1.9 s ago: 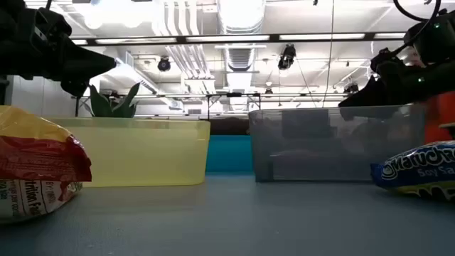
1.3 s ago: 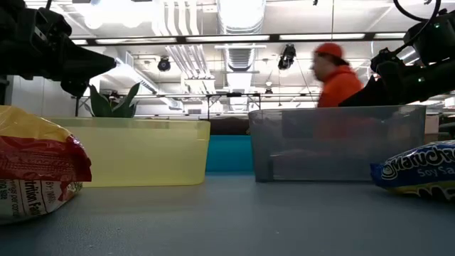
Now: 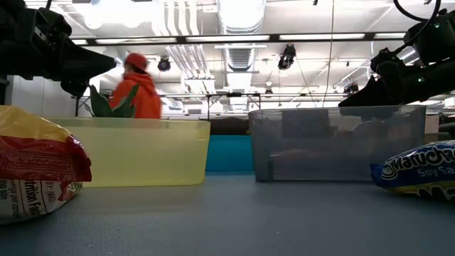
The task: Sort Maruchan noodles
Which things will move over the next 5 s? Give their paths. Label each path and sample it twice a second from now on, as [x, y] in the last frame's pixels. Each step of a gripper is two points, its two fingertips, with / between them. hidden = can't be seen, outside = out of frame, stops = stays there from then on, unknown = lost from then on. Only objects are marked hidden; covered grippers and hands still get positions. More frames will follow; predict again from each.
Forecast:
robot's left gripper: [115, 67]/[114, 65] [115, 67]/[114, 65] [115, 67]/[114, 65] [115, 67]/[114, 65] [117, 65]/[116, 62] [112, 19]/[110, 15] [116, 10]/[115, 5] [130, 67]/[133, 63] [127, 101]/[143, 99] [129, 129]/[144, 134] [127, 146]/[141, 155]
robot's right gripper: [335, 124]/[337, 128] [335, 124]/[337, 128] [335, 124]/[337, 128] [332, 118]/[336, 122] [321, 65]/[324, 75] [294, 59]/[299, 68] [273, 57]/[279, 65] stops

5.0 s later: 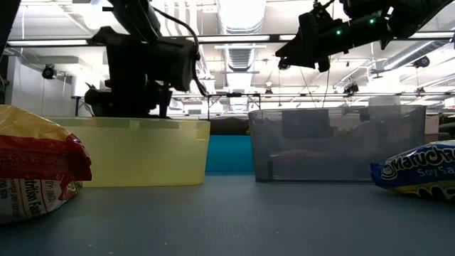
red Maruchan noodle packet: hidden hidden hidden [133, 120] [146, 73] [156, 41] [152, 33] [124, 61] [96, 89] [104, 103] [111, 117]
robot's left gripper: [127, 146]/[141, 155] [125, 154]/[136, 162] [123, 152]/[123, 153] [132, 100]/[132, 100] [146, 50]/[146, 50] outside [147, 9]/[147, 9] [137, 40]/[137, 40] [113, 71]/[113, 71] [101, 75]/[101, 75] [90, 77]/[94, 76]

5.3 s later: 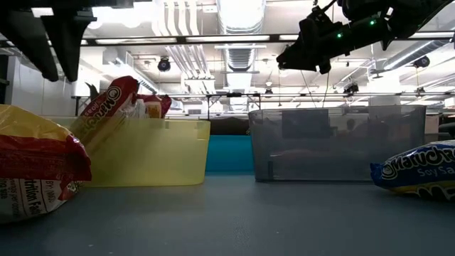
red Maruchan noodle packet: [116, 125] [116, 125] [116, 125] [116, 125] [120, 132] [124, 139] [128, 146] stops
robot's left gripper: [59, 80]/[72, 79] [129, 53]/[140, 48] [152, 65]/[161, 61] [156, 94]/[164, 94] [141, 109]/[142, 109] [93, 86]/[94, 86] [118, 83]/[118, 83] [153, 62]/[153, 62] [140, 72]/[140, 72] [152, 92]/[152, 92] [174, 109]/[174, 109]
robot's right gripper: [274, 65]/[280, 70] [274, 65]/[280, 70] [274, 65]/[280, 70] [274, 66]/[280, 71] [275, 67]/[280, 72] [275, 67]/[280, 72] [275, 68]/[281, 72] [275, 67]/[281, 73] [274, 76]/[281, 83] [262, 104]/[271, 110] [277, 135]/[287, 135]

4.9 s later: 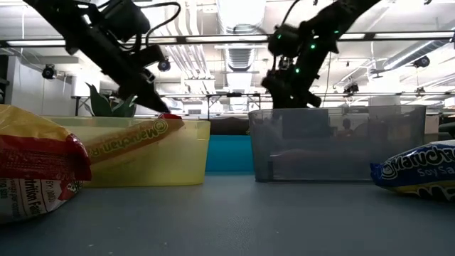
robot's left gripper: [169, 113]/[169, 113] [179, 101]/[179, 101] [181, 99]/[181, 99] stops
robot's right gripper: [270, 127]/[280, 129] [286, 138]/[297, 139] [282, 126]/[293, 129] [269, 115]/[279, 124] [277, 140]/[287, 146] [292, 144]/[302, 150] [287, 147]/[297, 153] [286, 153]/[296, 160] [281, 153]/[289, 160] [280, 156]/[283, 158] [278, 142]/[278, 142]

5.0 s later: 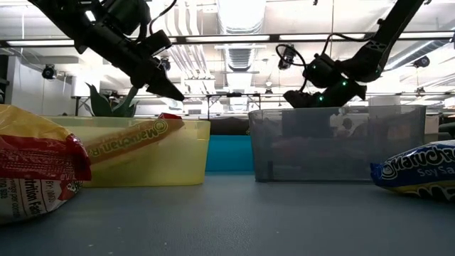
orange Maruchan noodle packet: hidden [278, 109] [276, 52] [304, 55] [332, 51] [329, 68] [320, 70] [322, 65] [357, 67] [350, 75] [347, 87]
robot's left gripper: [182, 98]/[182, 98] [183, 96]/[183, 96] [188, 87]/[188, 87] [189, 86]/[189, 86] [188, 86]/[188, 86] [188, 87]/[188, 87] [192, 83]/[192, 83] [198, 68]/[198, 68] [202, 55]/[202, 55] stops
robot's right gripper: [278, 142]/[278, 142] [280, 104]/[280, 104] [280, 56]/[280, 56] [295, 60]/[295, 60] [330, 53]/[330, 53] [310, 71]/[310, 71] [305, 69]/[305, 69] [307, 58]/[307, 58] [353, 66]/[354, 66] [340, 74]/[340, 74] [336, 85]/[336, 85]

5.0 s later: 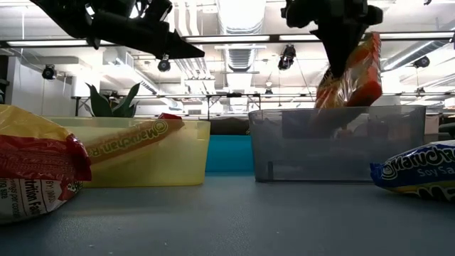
orange Maruchan noodle packet: [347, 87] [341, 80] [374, 90] [377, 97] [355, 138] [333, 161] stops
robot's left gripper: [202, 55]/[202, 55] [210, 32]/[210, 32] [227, 54]/[227, 54] [226, 51]/[226, 51] [226, 51]/[226, 51] [226, 53]/[226, 53] [216, 44]/[216, 44] [202, 50]/[202, 50] [204, 50]/[204, 50] [203, 52]/[203, 52] [203, 54]/[203, 54]
robot's right gripper: [336, 85]/[336, 85] [335, 75]/[335, 75] [366, 90]/[366, 90] [368, 96]/[368, 96] [359, 100]/[366, 98] [341, 95]/[345, 94] [298, 92]/[298, 92] [316, 115]/[322, 117] [336, 124]/[351, 128] [350, 135]/[364, 140] [355, 147]/[371, 156]

